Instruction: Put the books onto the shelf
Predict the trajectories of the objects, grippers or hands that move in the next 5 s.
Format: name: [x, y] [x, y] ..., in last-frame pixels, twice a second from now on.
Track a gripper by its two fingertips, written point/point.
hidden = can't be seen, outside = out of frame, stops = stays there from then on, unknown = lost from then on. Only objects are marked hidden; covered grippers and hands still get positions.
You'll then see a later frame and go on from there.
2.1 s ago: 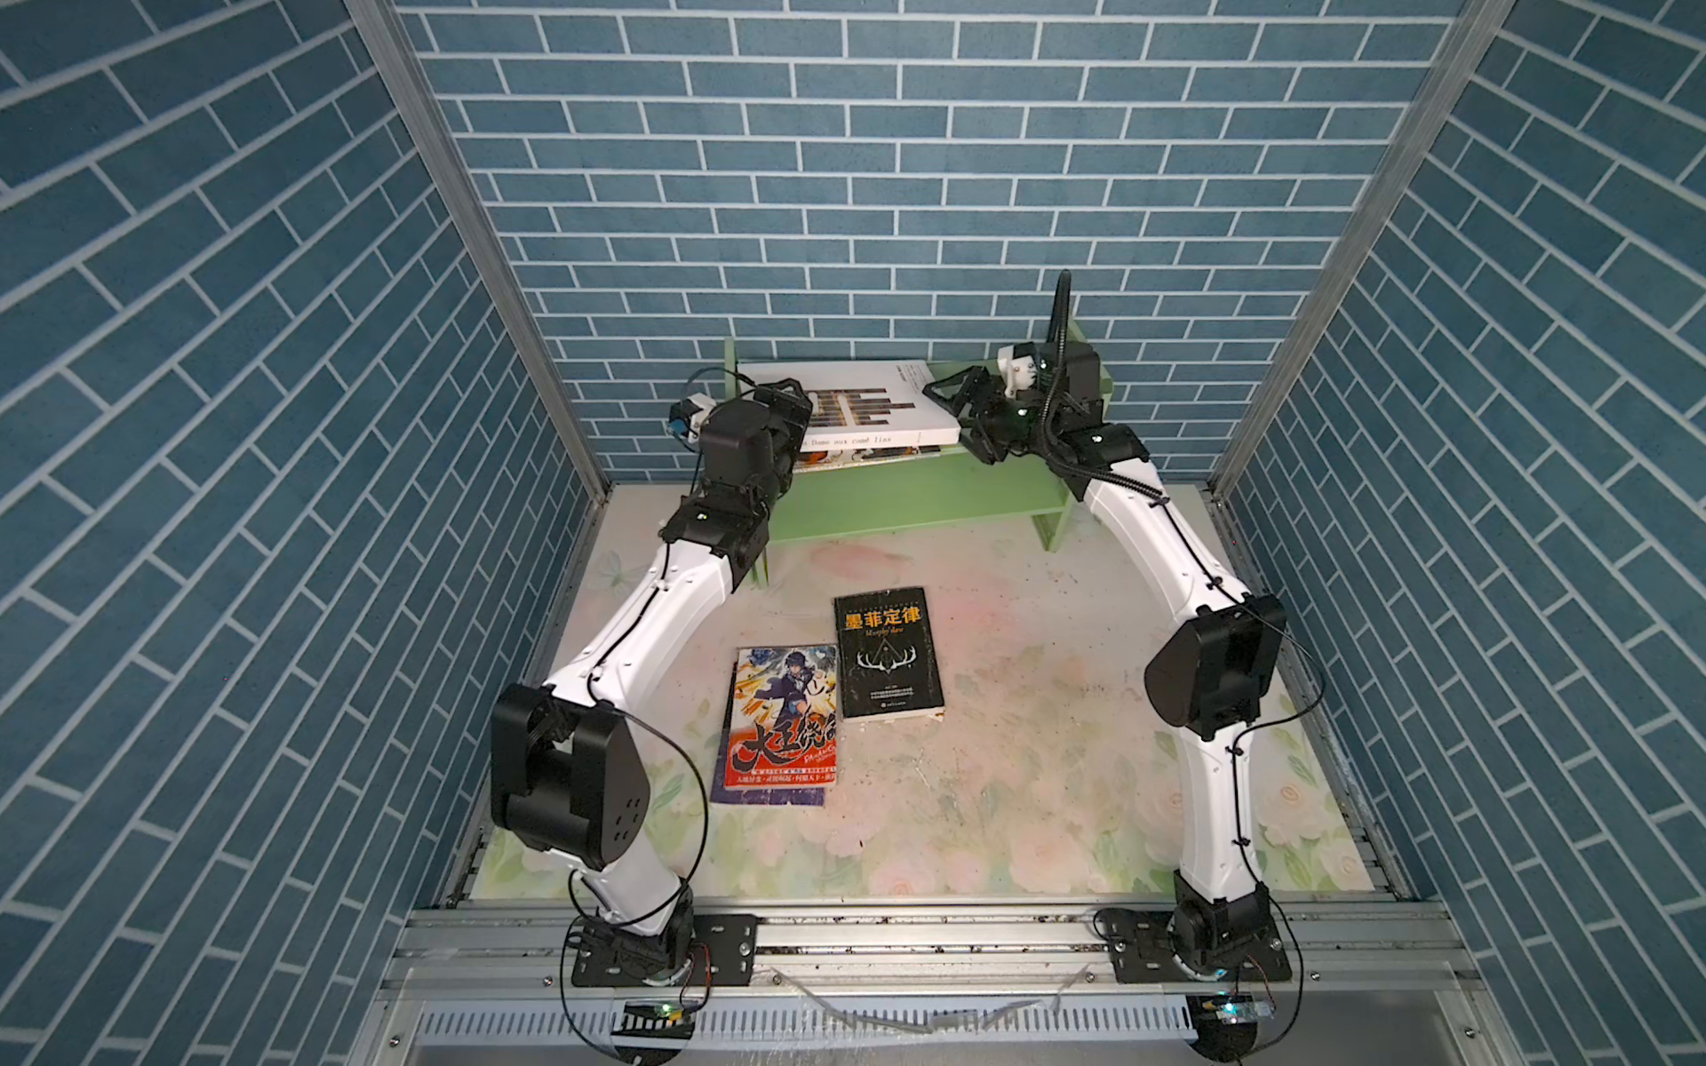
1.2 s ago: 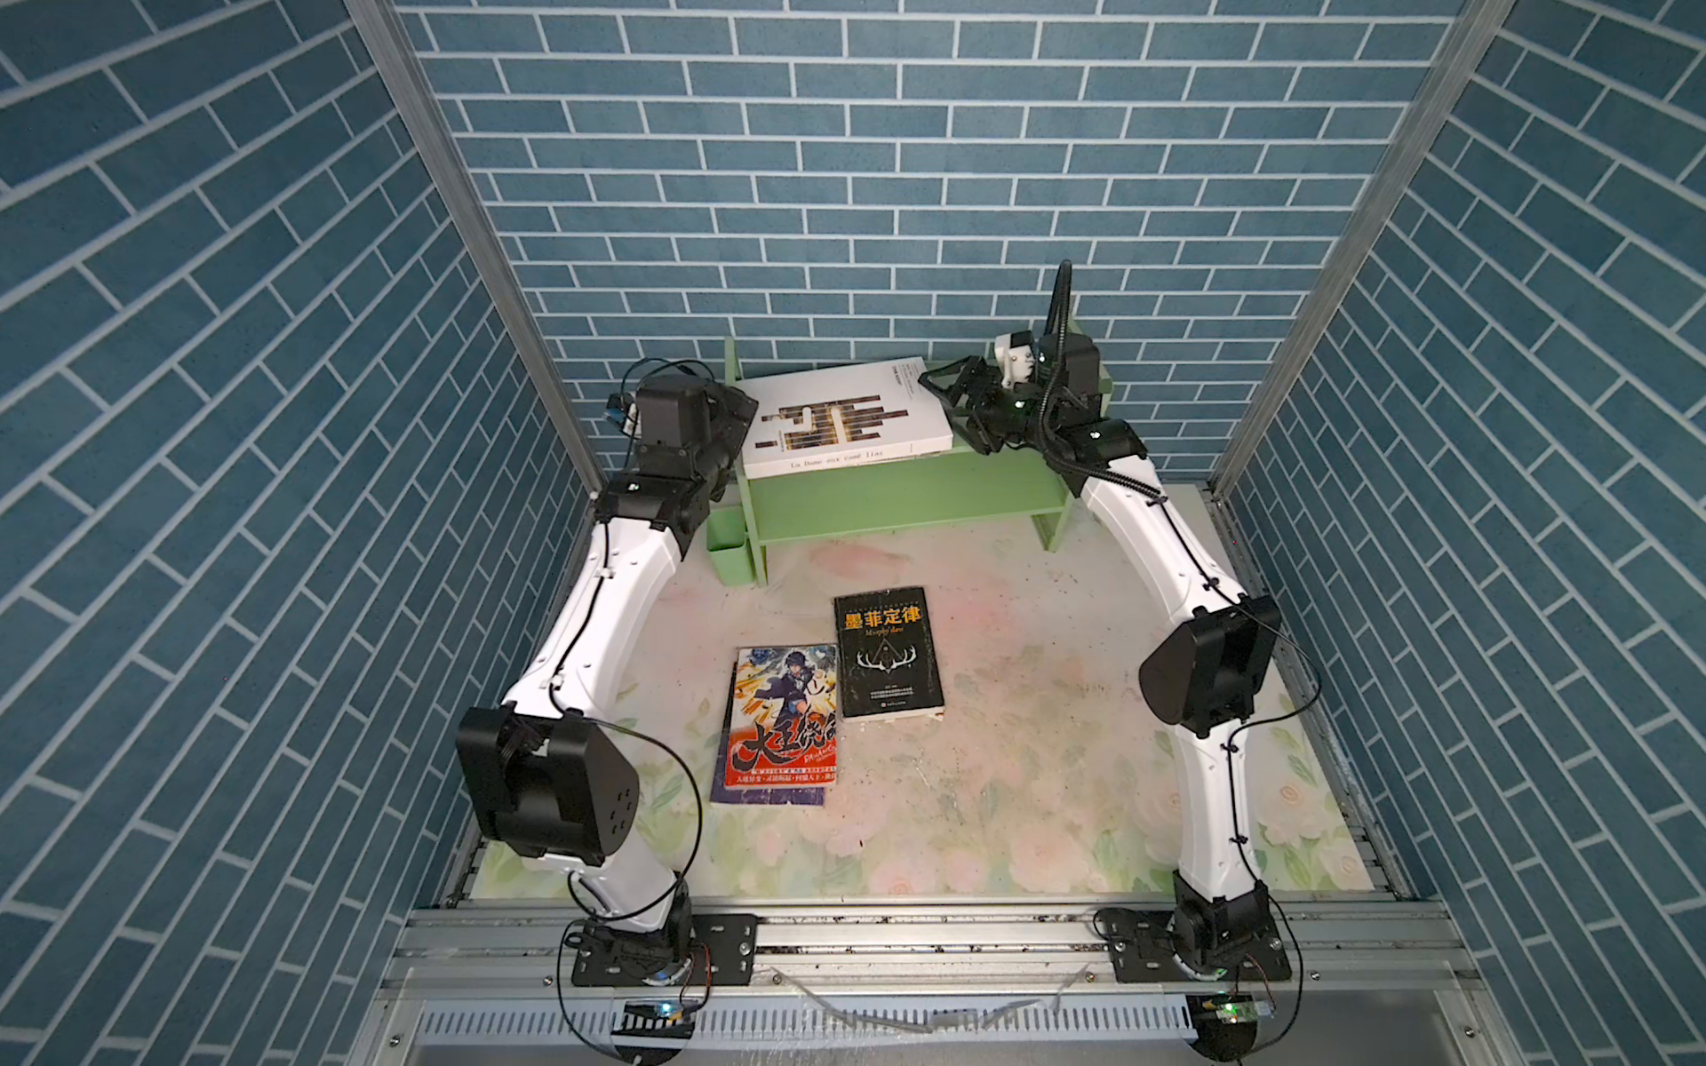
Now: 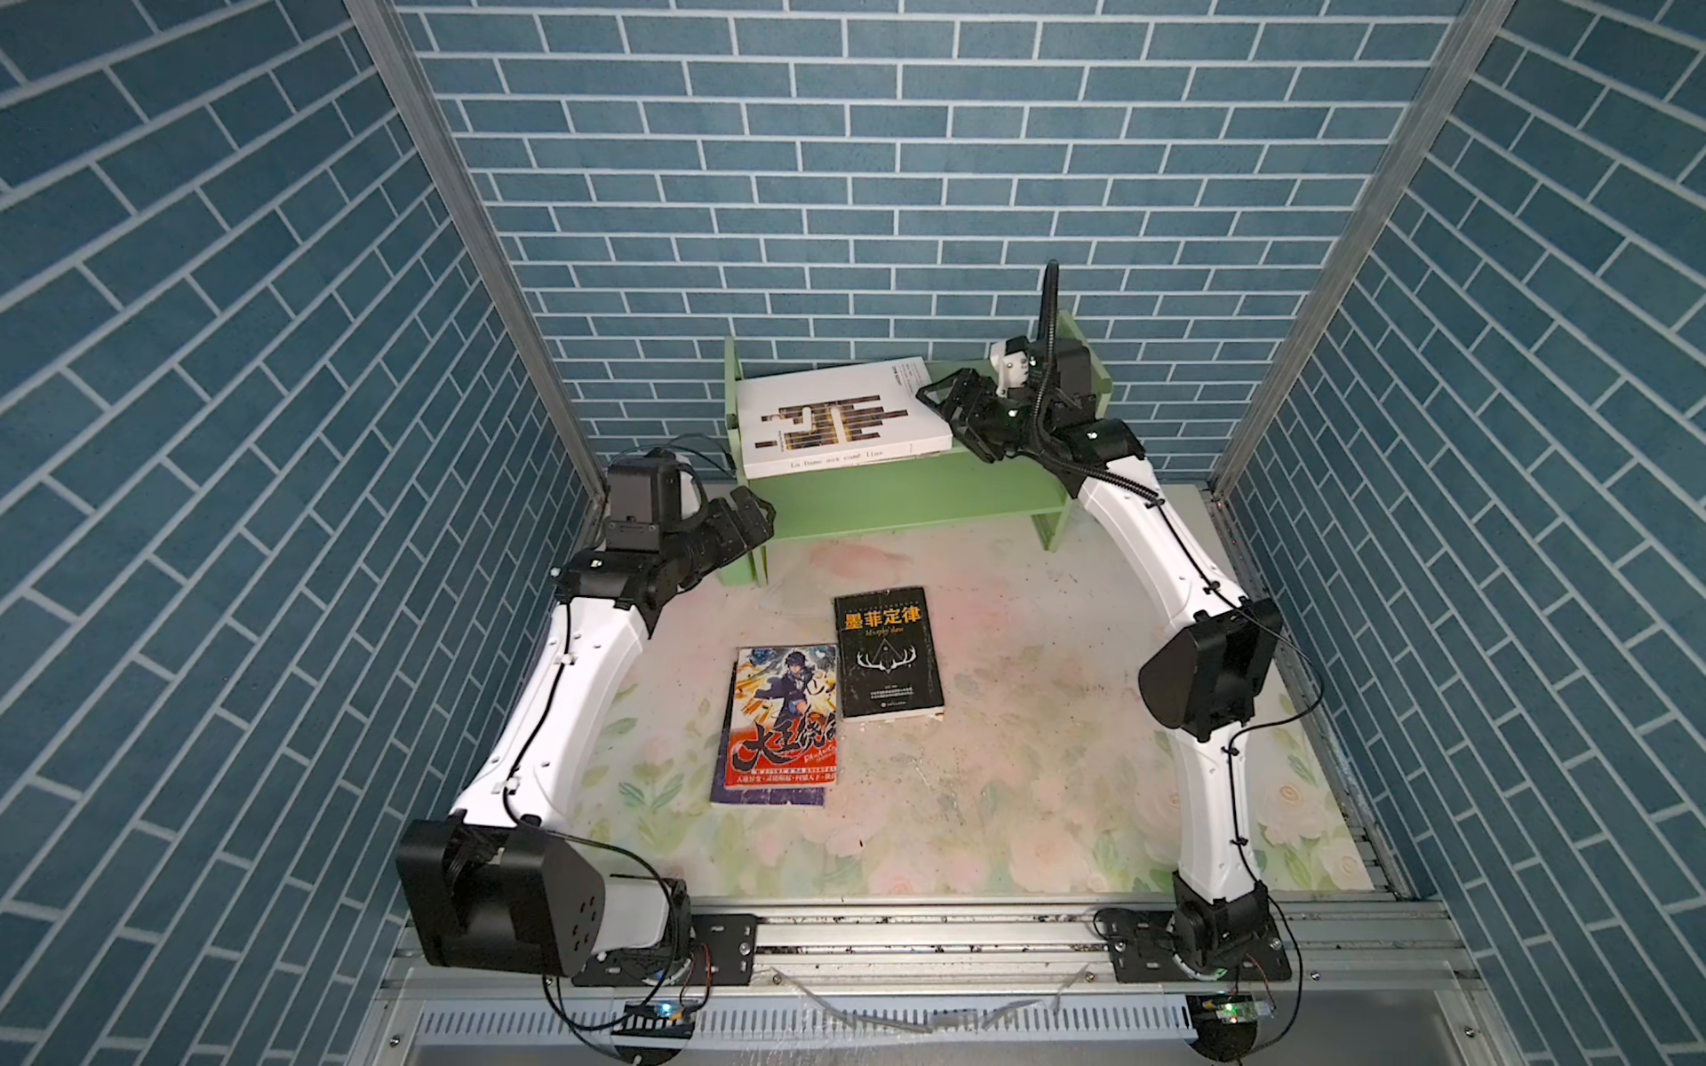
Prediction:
red illustrated comic book: [784, 717] [784, 717] [784, 717] [784, 717] [784, 717] [784, 717] [784, 717] [786, 714] [805, 709] [814, 701] [821, 696]
robot's left gripper: [719, 544]/[772, 510] [715, 518]/[764, 479] [705, 515]/[754, 472] [703, 513]/[751, 469] [662, 542]/[712, 494] [693, 696]/[737, 644] [723, 757]/[768, 710] [735, 751]/[776, 705] [759, 731]/[793, 694] [787, 668]/[809, 629] [781, 681]/[797, 662]
robot's right gripper: [918, 394]/[945, 424] [911, 392]/[940, 422] [910, 392]/[938, 421] [923, 397]/[954, 426] [955, 408]/[989, 436] [952, 518]/[988, 544] [858, 621]/[892, 643] [835, 651]/[866, 672] [818, 645]/[844, 663] stops

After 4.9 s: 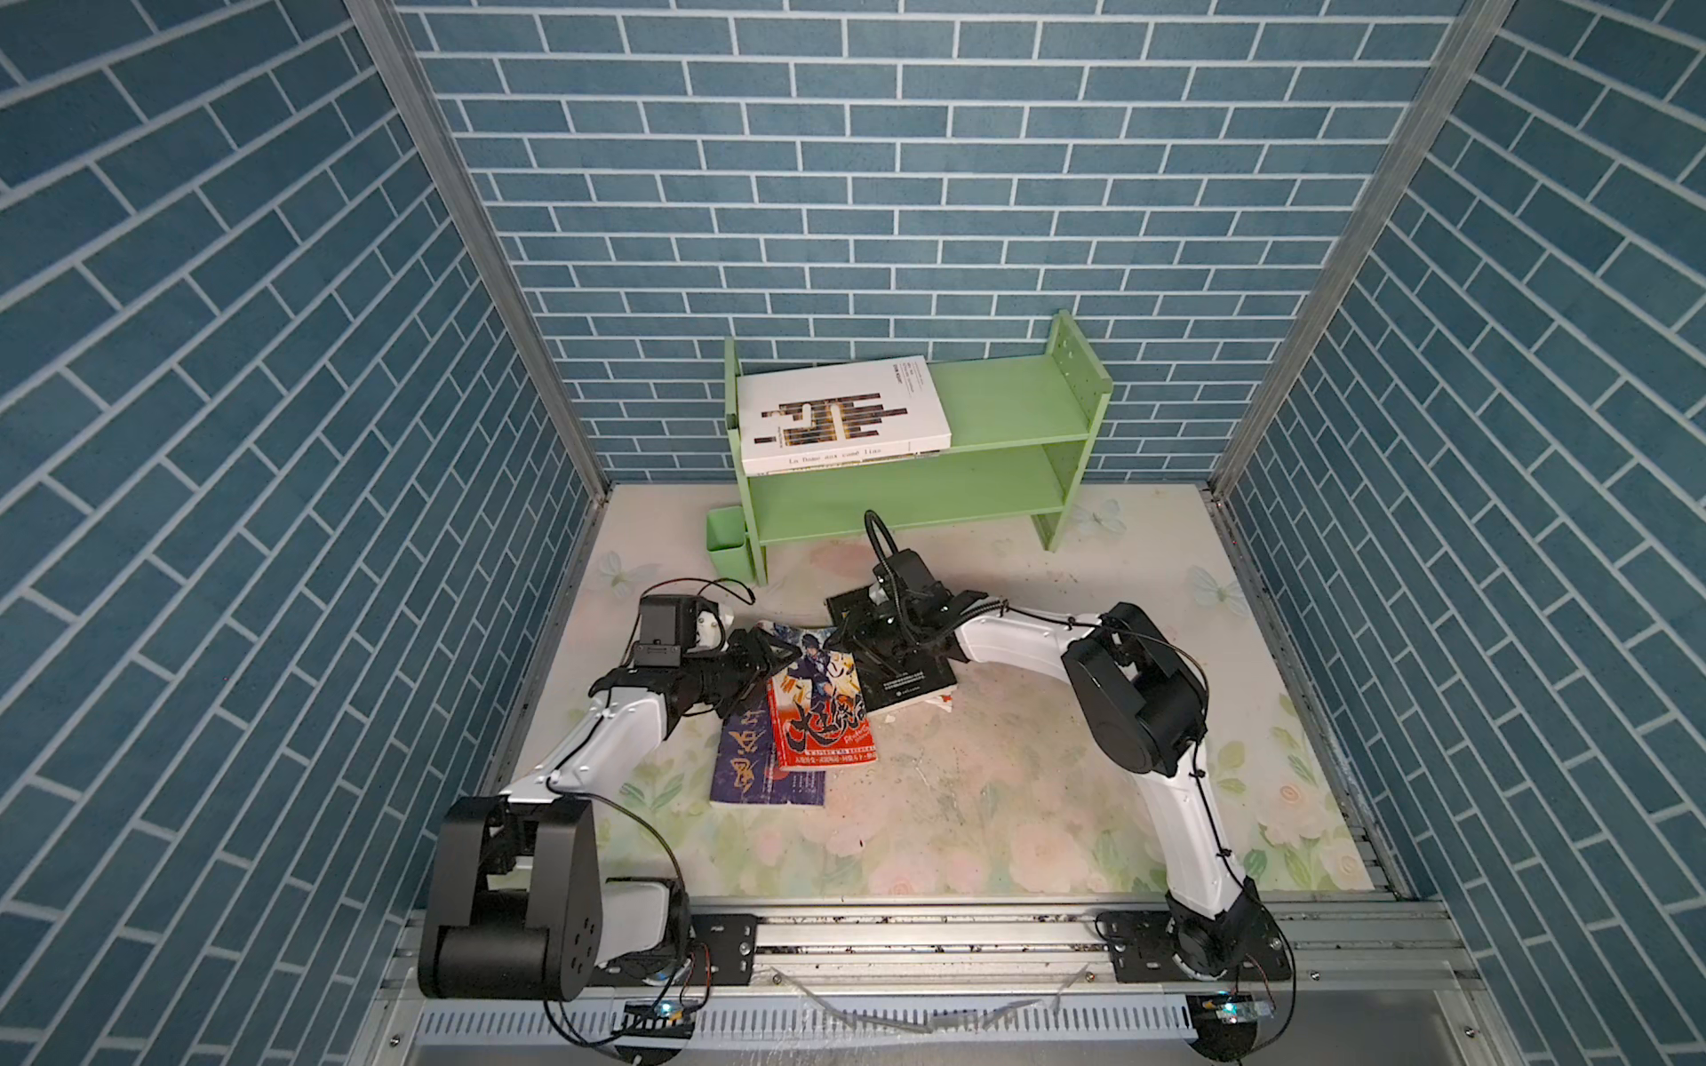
red illustrated comic book: [821, 696] [818, 698] [824, 648] [817, 503] [811, 359] [821, 281] [853, 305] [881, 328] [888, 357] [895, 385] [893, 404]
robot's left gripper: [781, 680]/[801, 653] [781, 687]/[787, 680] [787, 629]/[793, 624] [772, 433]/[777, 429] [751, 322]/[755, 314] [790, 274]/[794, 264] [830, 313]/[835, 304] [815, 348]/[836, 301] [820, 366]/[831, 318] [849, 384]/[854, 352] [844, 402]/[846, 395]
robot's right gripper: [824, 646]/[845, 662] [823, 645]/[845, 662] [845, 544]/[874, 571] [947, 434]/[971, 472] [922, 376]/[928, 407] [884, 341]/[880, 377] [897, 348]/[893, 366] [921, 356]/[919, 362] [946, 383]/[945, 389] [950, 409]/[949, 414] [948, 412]/[945, 423]

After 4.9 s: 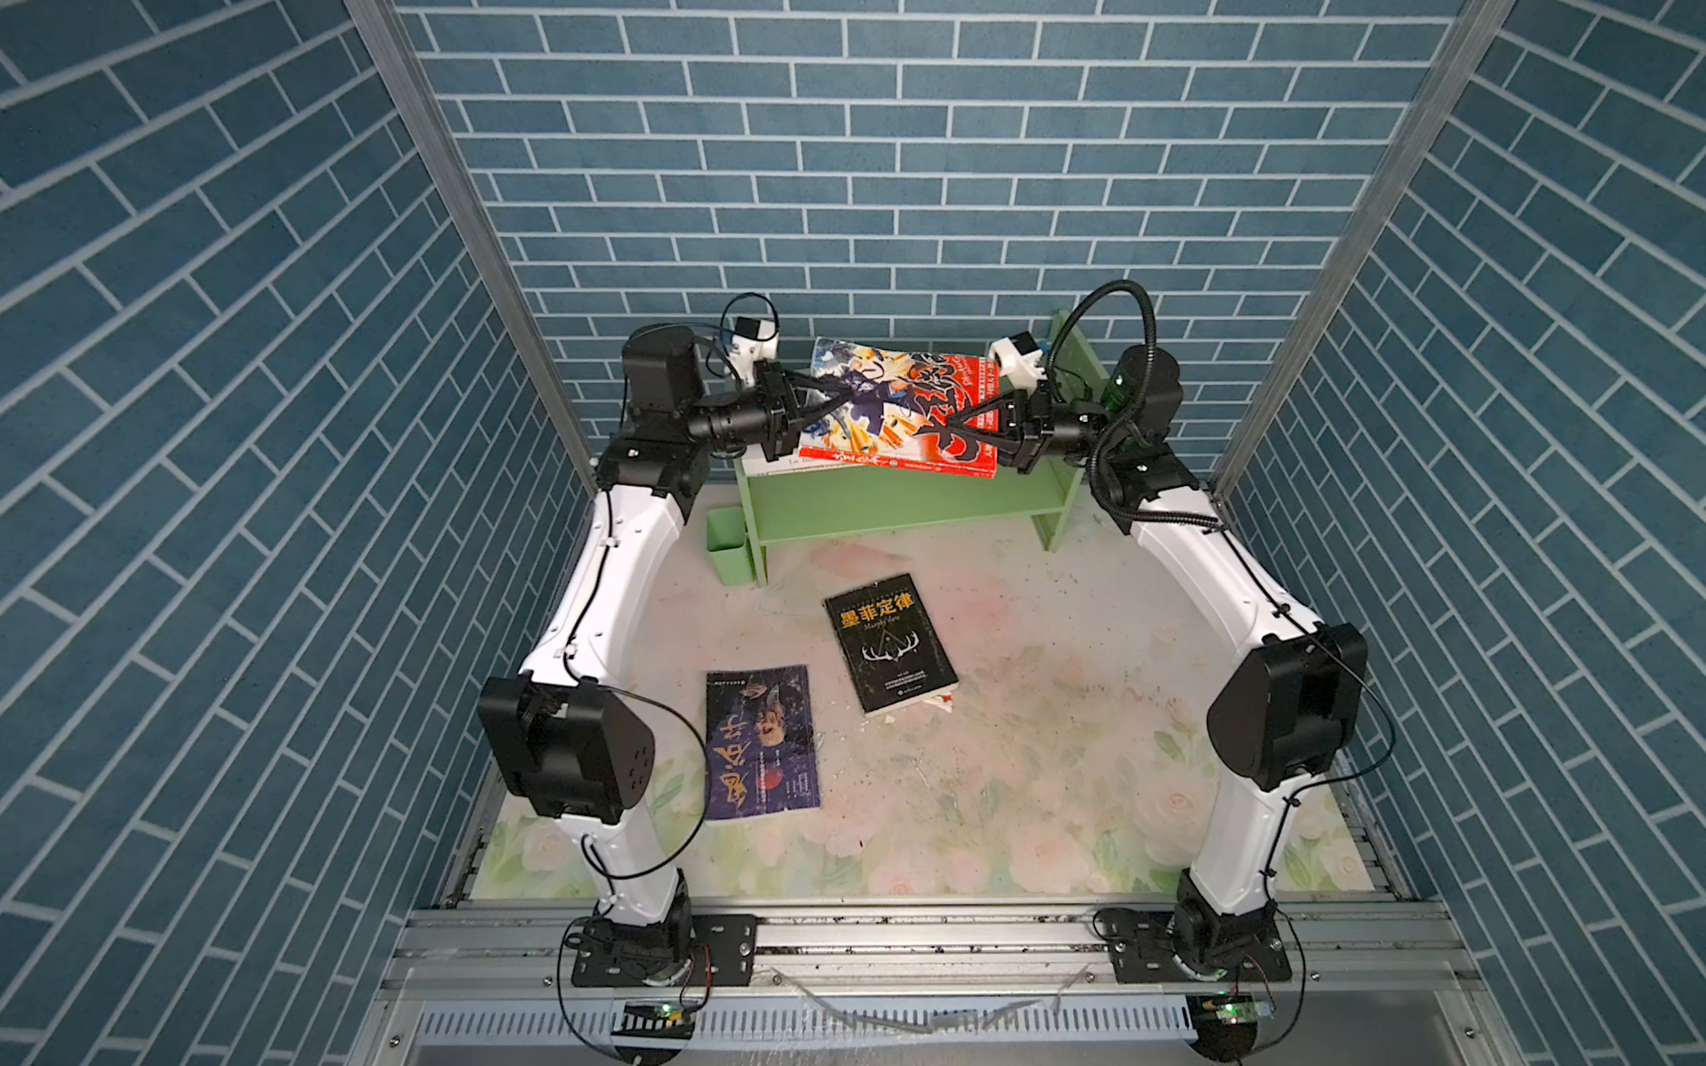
red illustrated comic book: [901, 408] [861, 389] [839, 377] [853, 381] [868, 392] [865, 396] stops
robot's left gripper: [848, 400]/[849, 393] [812, 389]/[816, 382] [795, 370]/[798, 362] [811, 369]/[813, 361] [826, 395]/[828, 386] [820, 391]/[823, 382] [820, 391]/[823, 382] [819, 388]/[822, 380] [814, 401]/[826, 369] [800, 385]/[822, 341] [797, 387]/[823, 344]
robot's right gripper: [950, 420]/[948, 426] [973, 385]/[983, 413] [1006, 384]/[1023, 410] [977, 404]/[998, 425] [964, 402]/[984, 422] [942, 410]/[961, 427] stops

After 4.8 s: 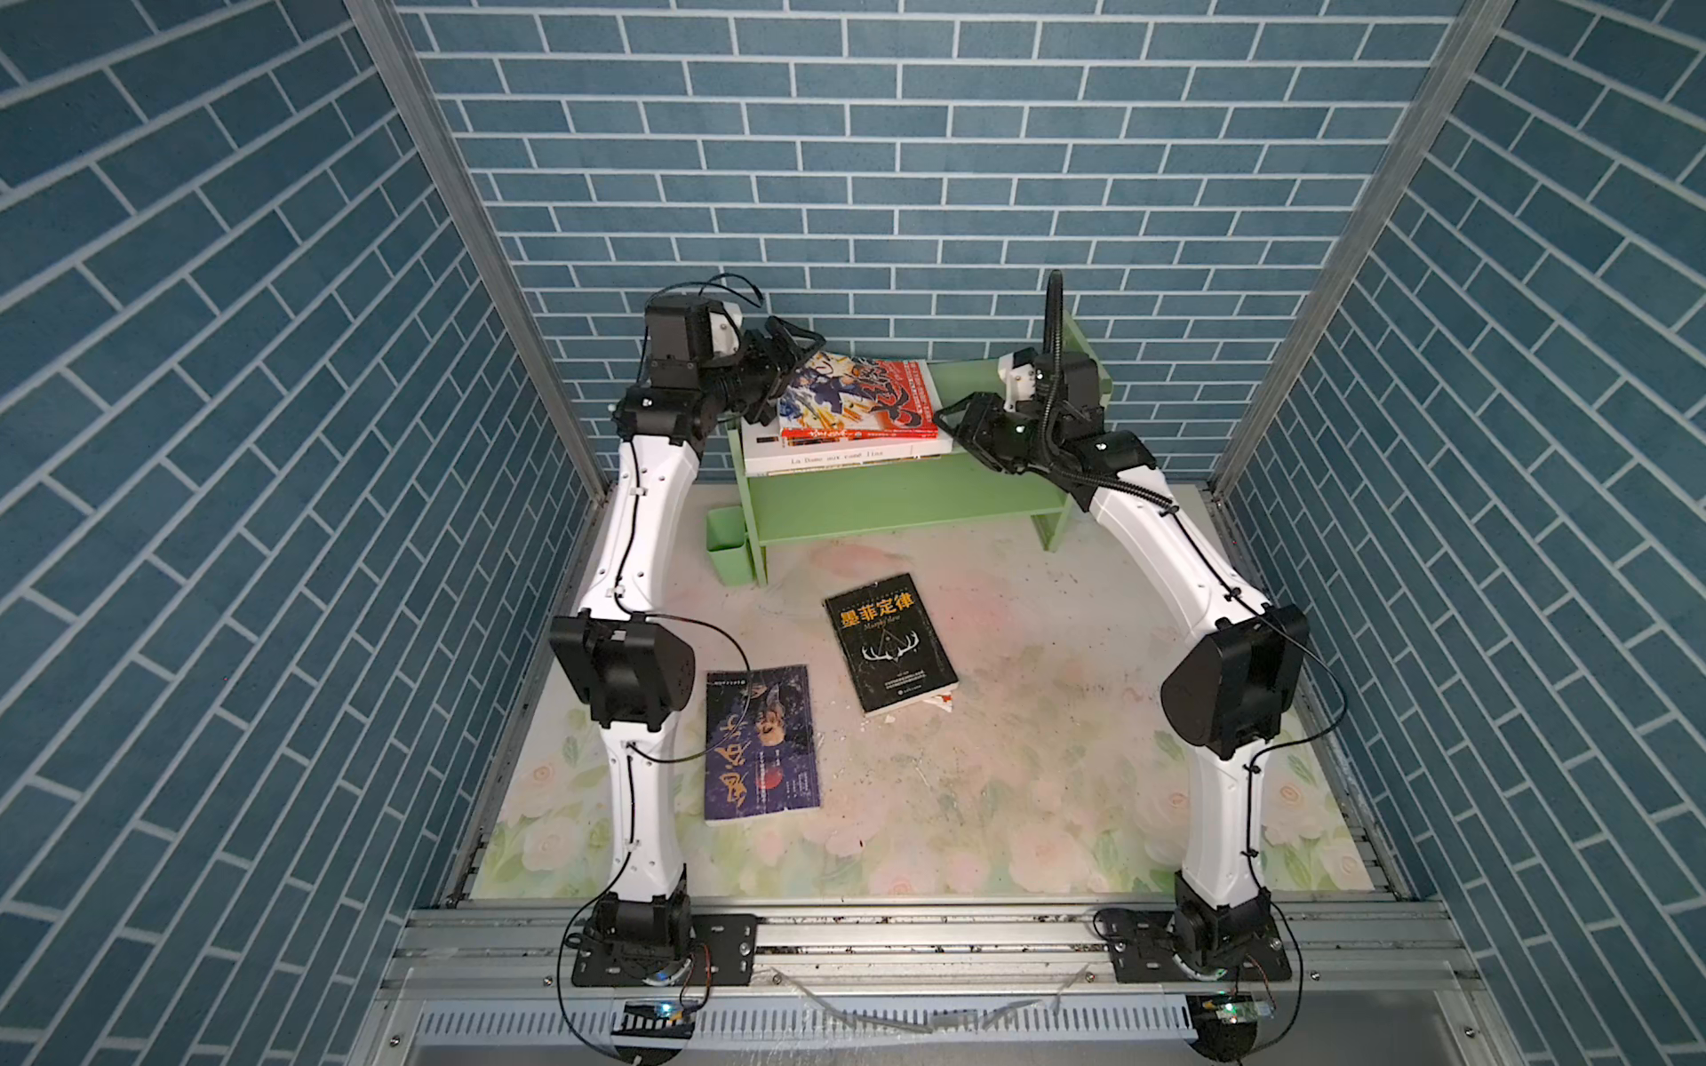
robot's left gripper: [796, 383]/[820, 339] [799, 406]/[832, 365] [791, 403]/[826, 361] [780, 398]/[824, 360] [761, 395]/[814, 363] [747, 357]/[806, 330] [780, 469]/[832, 440] [812, 501]/[857, 466] [819, 473]/[863, 438] stops

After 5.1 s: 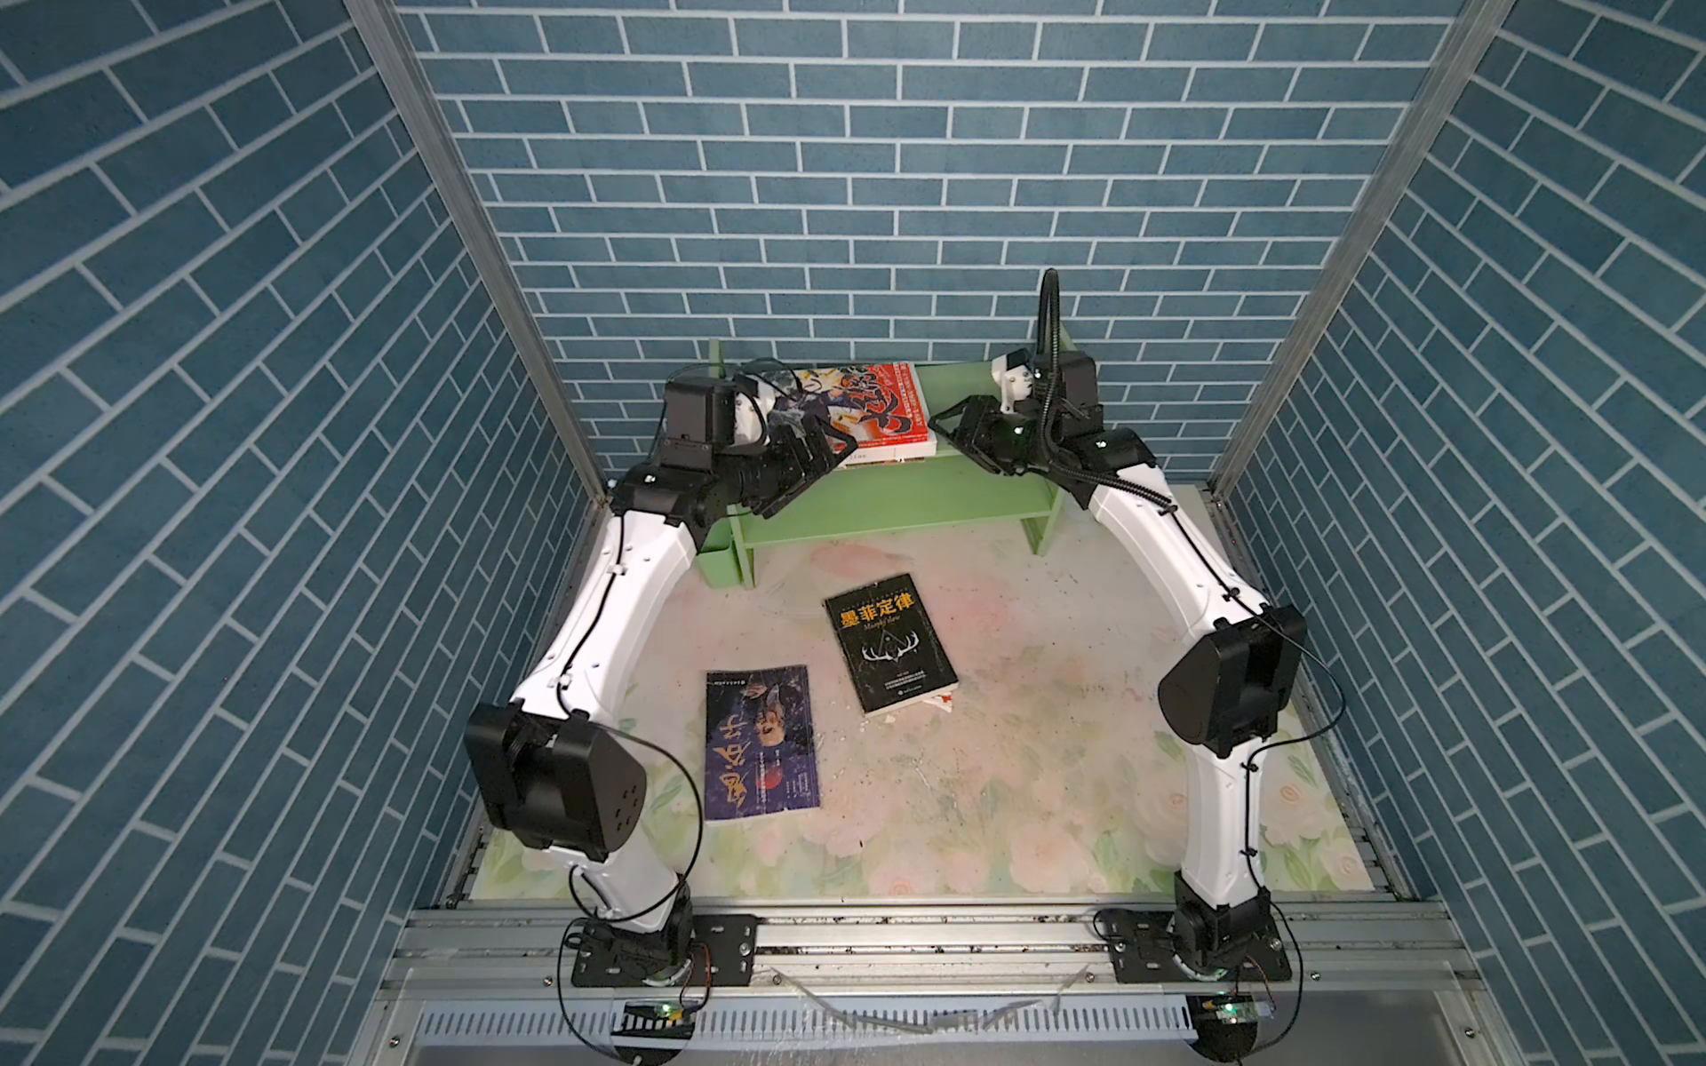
purple book: [762, 741] [762, 741] [762, 741] [762, 741] [767, 732] [776, 713] [786, 690] [817, 584] [853, 445] [865, 405] [878, 365]
robot's left gripper: [810, 478]/[854, 442] [724, 633]/[772, 587] [695, 776]/[750, 723] [692, 782]/[744, 729] [709, 766]/[756, 715] [738, 721]/[775, 669] [738, 716]/[776, 665] [705, 640]/[739, 586] [722, 520]/[735, 468] [790, 478]/[792, 427] [832, 400]/[825, 347]
robot's right gripper: [932, 421]/[951, 436] [961, 443]/[982, 459] [903, 586]/[927, 600] [792, 653]/[821, 662] [789, 675]/[820, 683] [775, 661]/[796, 670] [791, 665]/[797, 667] [810, 548]/[816, 549] [868, 417]/[875, 418] [875, 305]/[881, 308] [883, 312]/[889, 317]

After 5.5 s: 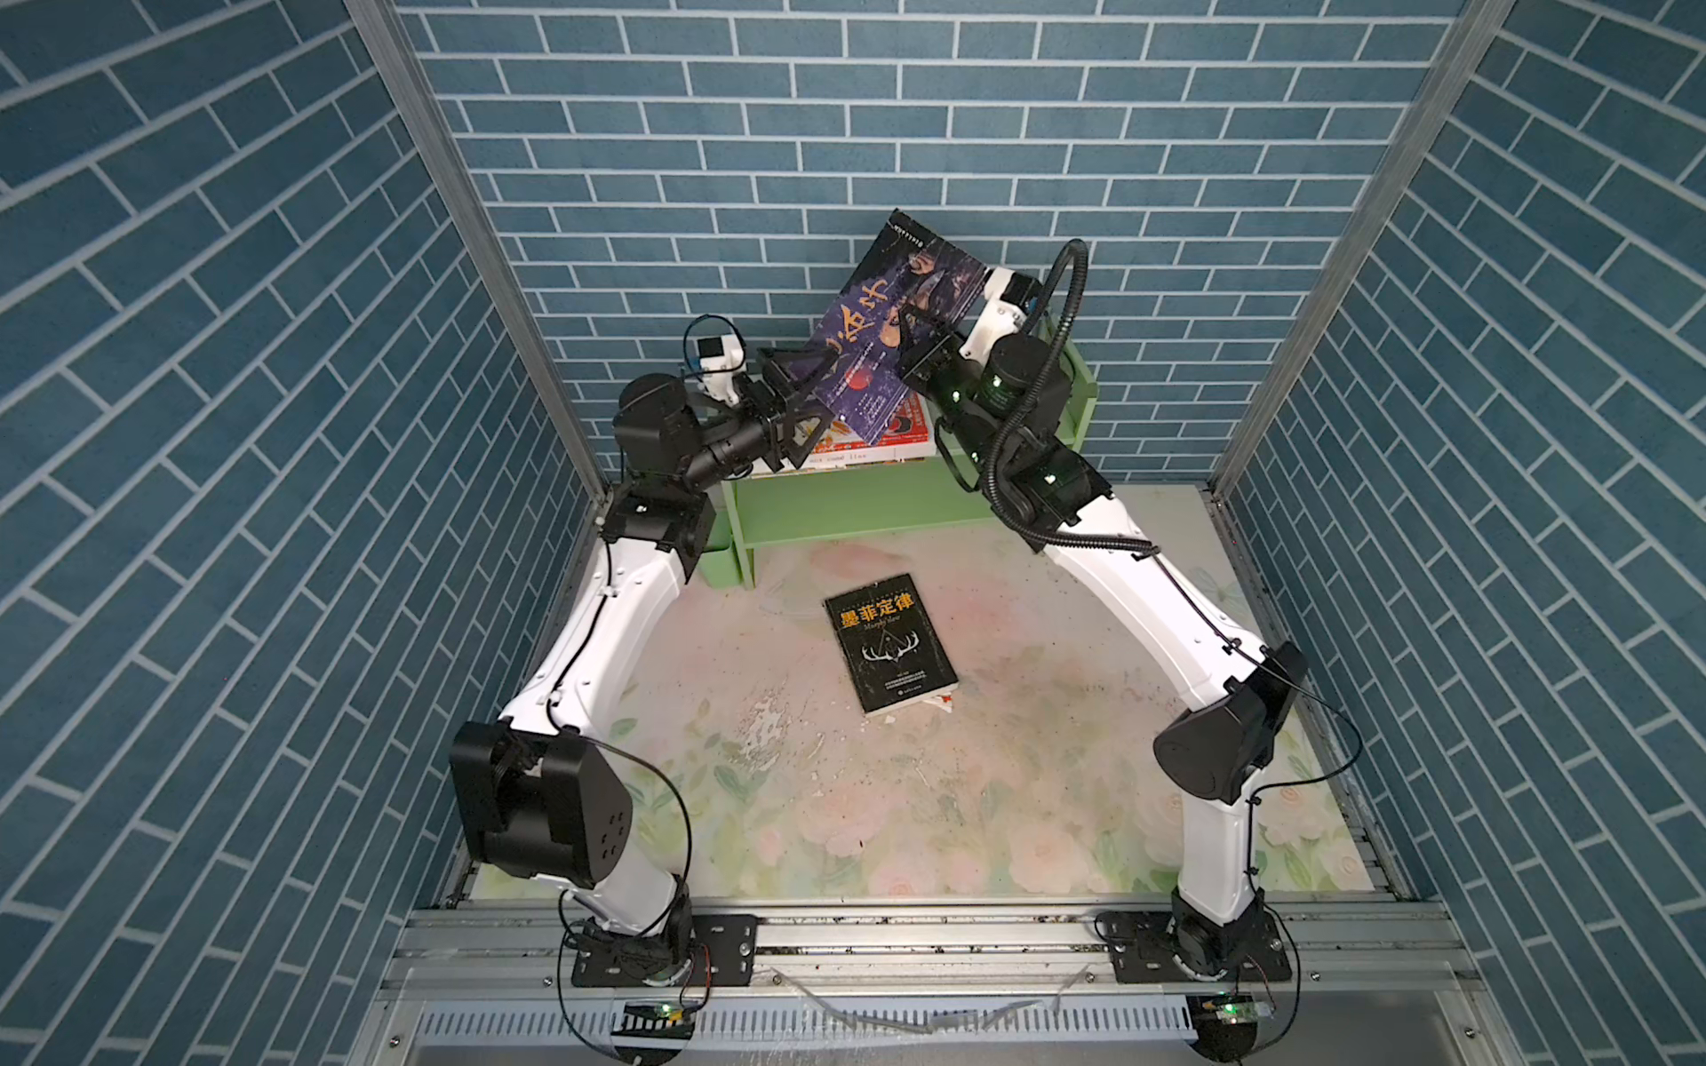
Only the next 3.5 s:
purple book: [890, 325] [895, 310] [892, 310] [858, 343] [834, 369] stops
robot's left gripper: [832, 407]/[835, 354] [855, 416]/[857, 360] [868, 366]/[859, 334] [839, 370]/[839, 360] [792, 388]/[793, 378] stops
robot's right gripper: [905, 307]/[911, 311] [911, 294]/[916, 299] [913, 288]/[917, 294] [895, 329]/[913, 351] [935, 362]/[943, 386] [930, 406]/[942, 428] stops

